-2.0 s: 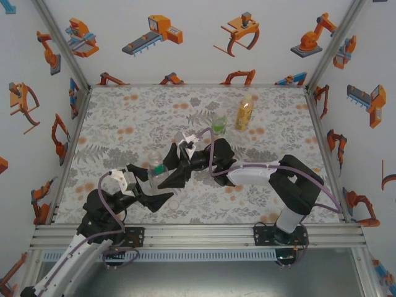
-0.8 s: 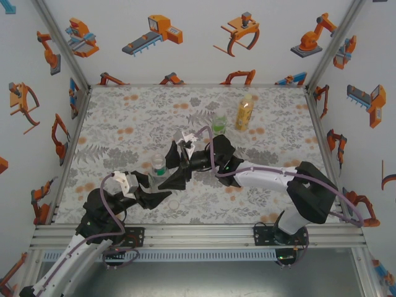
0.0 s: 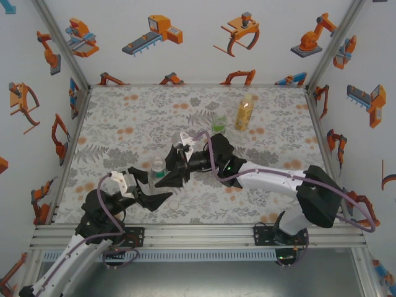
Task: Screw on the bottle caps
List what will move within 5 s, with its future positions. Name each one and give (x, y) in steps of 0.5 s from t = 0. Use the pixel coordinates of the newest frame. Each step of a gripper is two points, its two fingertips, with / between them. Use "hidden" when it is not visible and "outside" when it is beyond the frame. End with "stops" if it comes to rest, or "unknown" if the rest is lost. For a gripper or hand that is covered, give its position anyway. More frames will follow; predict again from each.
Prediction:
clear bottle with green label: (158, 175) (157, 175) (155, 173) (152, 168) (143, 165) (141, 164) stops
robot's left gripper: (159, 172)/(166, 188) (162, 173)/(167, 187) (160, 171)/(166, 184) (154, 170)/(162, 179) (141, 165)/(152, 171) (138, 164)/(149, 170) stops
robot's right gripper: (156, 176)/(154, 166) (154, 176)/(152, 166) (157, 176)/(157, 160) (176, 157)/(182, 149) (175, 200)/(179, 189) (168, 211)/(166, 195) (171, 213)/(167, 201) (168, 214)/(162, 204) (169, 215)/(164, 206) stops

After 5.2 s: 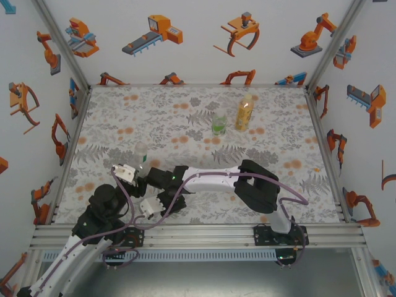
clear bottle with green label: (140, 162) (147, 168) (155, 174) (166, 184) (174, 187) (181, 188) (187, 189) stops
robot's left gripper: (137, 164)/(148, 170) (143, 167)/(153, 174) (154, 173)/(162, 183) (167, 180)/(172, 190) (175, 185)/(178, 196) (183, 192)/(184, 204) (189, 187)/(188, 200) (190, 190)/(189, 202) stops
robot's right gripper: (168, 216)/(163, 208) (177, 214)/(173, 206) (190, 193)/(189, 184) (192, 181)/(192, 171) (185, 184)/(184, 173) (190, 179)/(190, 168) (201, 182)/(200, 171) (201, 185)/(199, 174) stops

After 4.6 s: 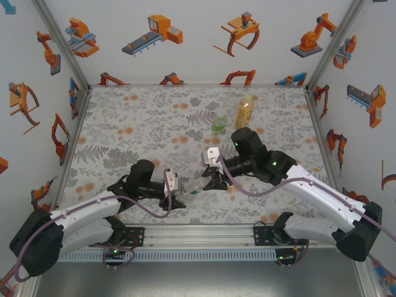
robot's right gripper: (199, 185)/(197, 174) (199, 187)/(197, 176) (198, 186)/(196, 176) (194, 171)/(199, 167) (196, 168)/(203, 169) (195, 170)/(203, 171) (193, 171)/(202, 172) (196, 167)/(209, 166) (201, 175)/(207, 160) (200, 198)/(194, 181) (198, 195)/(192, 184)

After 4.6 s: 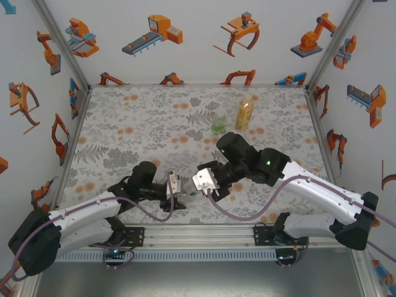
robot's right gripper: (200, 198)/(193, 182) (197, 195)/(192, 184) (192, 186)/(193, 175) (193, 174)/(201, 174) (188, 171)/(201, 167) (199, 187)/(200, 166) (197, 195)/(190, 178) (194, 194)/(188, 180) (191, 190)/(189, 179) (189, 174)/(196, 172) (191, 171)/(203, 171)

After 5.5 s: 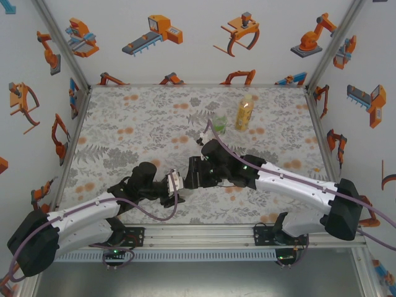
clear bottle with green label: (184, 189) (184, 187) (197, 159) (201, 142) (200, 133) (200, 126) stops
robot's left gripper: (189, 186)/(190, 198) (187, 180)/(190, 201) (184, 172)/(190, 196) (177, 167)/(186, 190) (177, 167)/(186, 189) (177, 168)/(186, 189) (177, 168)/(186, 189) (176, 167)/(186, 189) (169, 162)/(181, 182) (155, 155)/(172, 171) (121, 155)/(146, 162)
robot's right gripper: (184, 174)/(194, 174) (188, 171)/(196, 170) (199, 141)/(208, 140) (197, 115)/(206, 112) (194, 114)/(202, 111) (193, 113)/(201, 110) (191, 112)/(203, 107) (191, 107)/(209, 99) (213, 118)/(236, 108) (242, 142)/(265, 136) (261, 150)/(284, 149)

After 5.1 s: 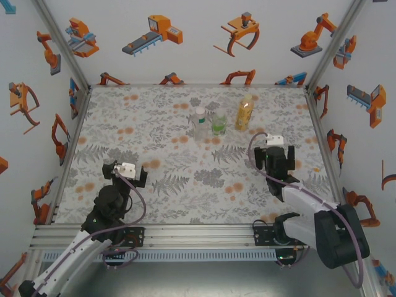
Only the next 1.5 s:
robot's left gripper: (119, 156)/(143, 162) (106, 155)/(131, 155) (114, 150)/(136, 152) (116, 145)/(136, 145)
robot's right gripper: (263, 150)/(286, 149) (269, 141)/(291, 143) (266, 142)/(287, 143) (266, 142)/(287, 143)

